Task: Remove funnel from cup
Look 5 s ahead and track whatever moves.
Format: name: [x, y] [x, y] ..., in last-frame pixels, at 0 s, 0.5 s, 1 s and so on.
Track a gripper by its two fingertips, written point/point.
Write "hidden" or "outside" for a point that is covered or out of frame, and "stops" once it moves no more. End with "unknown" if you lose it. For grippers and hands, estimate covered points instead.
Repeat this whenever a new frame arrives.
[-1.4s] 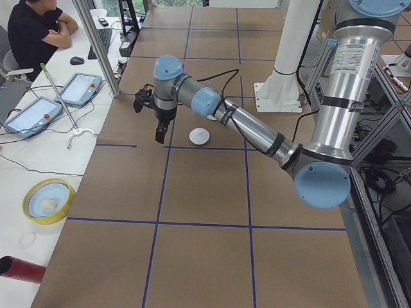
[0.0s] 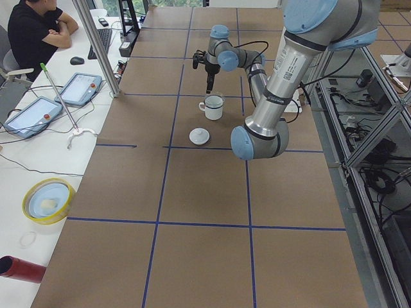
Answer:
clear glass funnel: [214, 101] [213, 101] [213, 101] [213, 99] [208, 94] [190, 90] [171, 86] [154, 87] [147, 109] [153, 120] [157, 130]
robot's left gripper: [208, 93]/[210, 82] [212, 98]/[213, 89] [213, 98]/[213, 94] [213, 95]/[213, 95] [214, 86]/[215, 86] [198, 74]/[198, 73] [170, 69]/[170, 68] [145, 79]/[145, 78] [143, 100]/[142, 99] [147, 116]/[146, 115] [153, 121]/[153, 120]

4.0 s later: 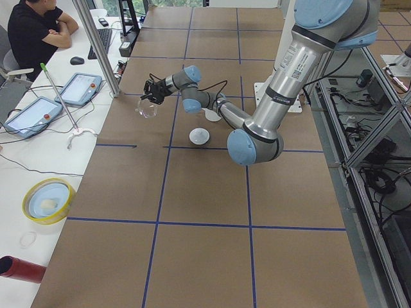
clear glass funnel: [147, 108] [152, 119] [157, 130] stops
robot's left gripper: [143, 98]/[142, 98] [146, 115]/[146, 114] [153, 121]/[153, 120] [156, 124]/[152, 117] [164, 125]/[156, 110] [179, 127]/[175, 112] [193, 130]/[193, 117] [193, 134]/[196, 121] [192, 137]/[195, 125] stops

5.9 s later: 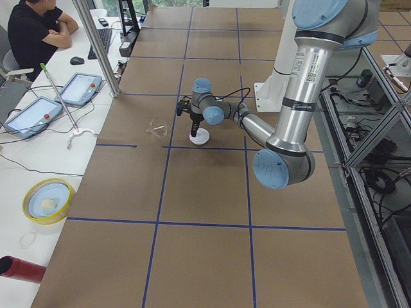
white round lid: [199, 136] [199, 136] [199, 136] [200, 135] [202, 128] [206, 107] [210, 96] [212, 95] [211, 98] stops
robot's left gripper: [195, 137]/[197, 128] [197, 137]/[200, 128] [198, 137]/[200, 129] [199, 136]/[200, 131] [201, 129]/[202, 124] [204, 104]/[205, 100] [213, 92]/[213, 87] [209, 94]/[209, 90] [210, 97]/[209, 92] [212, 99]/[212, 94] [212, 99]/[212, 95]

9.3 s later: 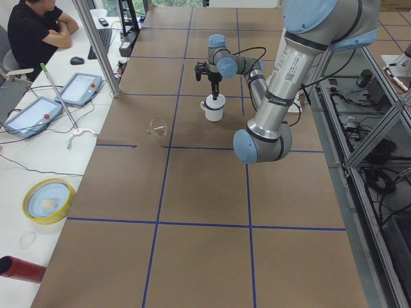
robot's left gripper: [215, 100]/[215, 96] [215, 100]/[215, 96] [215, 101]/[214, 96] [214, 101]/[213, 97] [212, 101]/[212, 97] [212, 101]/[212, 97] [212, 102]/[212, 96] [212, 103]/[211, 92] [206, 100]/[205, 89] [183, 103]/[185, 90] [158, 135]/[165, 120]

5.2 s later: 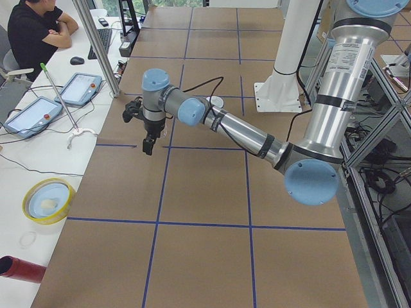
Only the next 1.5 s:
robot's left gripper: [150, 153]/[158, 137] [157, 197]/[165, 176] [168, 223]/[175, 200] [176, 228]/[181, 205]

